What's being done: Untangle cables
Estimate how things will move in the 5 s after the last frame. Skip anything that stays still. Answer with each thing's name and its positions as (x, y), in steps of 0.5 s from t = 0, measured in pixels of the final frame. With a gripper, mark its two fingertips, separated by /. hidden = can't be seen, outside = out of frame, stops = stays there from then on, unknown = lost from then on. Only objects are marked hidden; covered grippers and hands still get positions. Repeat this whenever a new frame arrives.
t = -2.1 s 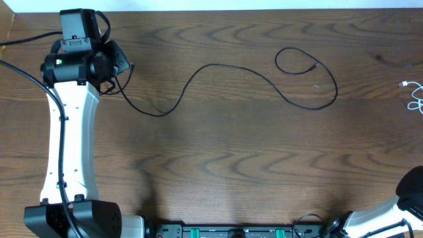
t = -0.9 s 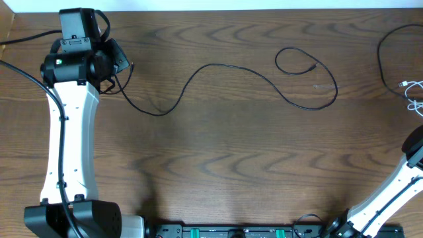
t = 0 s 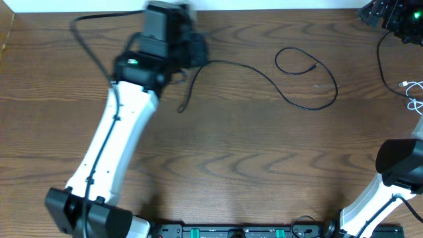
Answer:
long black cable: (264, 81) (274, 94) (268, 93) (268, 93) (268, 93) (268, 93) (268, 93) (268, 93) (265, 97) (256, 106) (244, 111)
robot's left gripper: (208, 46)/(209, 46) (262, 92)/(288, 100) (217, 60)/(248, 65) (144, 55)/(174, 47) (142, 58)/(172, 50) stops
robot's right gripper: (362, 11)/(392, 24) (360, 19)/(391, 33) (338, 41)/(367, 51) (305, 66)/(328, 73) (301, 76)/(308, 81) (306, 65)/(314, 73) (308, 66)/(316, 74) (308, 64)/(316, 69) (314, 76)/(315, 76) (294, 81)/(294, 81) (247, 85)/(247, 85)

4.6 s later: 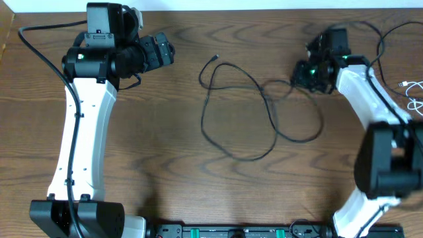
long black cable: (255, 107) (243, 112) (239, 114) (238, 113) (238, 112) (238, 113) (243, 105) hidden (402, 115) (401, 117) (400, 119)
robot's right gripper: (289, 76)/(289, 76) (240, 91)/(242, 91) (230, 102)/(254, 97) (243, 108)/(261, 100) (254, 107)/(259, 104) (256, 107)/(259, 106) (263, 97)/(263, 97) outside outside outside (418, 62)/outside

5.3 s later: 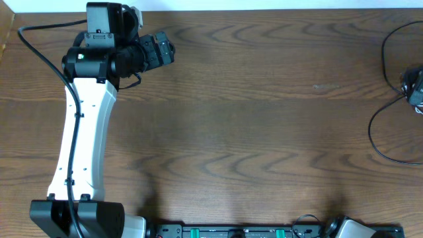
robot's right gripper: (407, 73)/outside (401, 85)/outside (397, 87)/outside (370, 97)/outside (334, 117)/(382, 104) (312, 133)/(354, 121) (301, 140)/(337, 128) stops

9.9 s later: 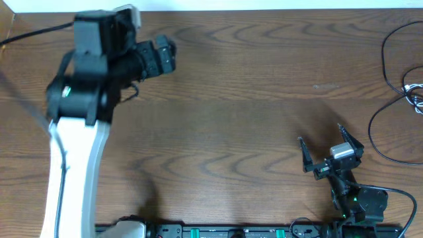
robot's left gripper: (135, 54)/(171, 48) (96, 82)/(137, 72) (104, 110)/(144, 108) (109, 135)/(145, 132) stops

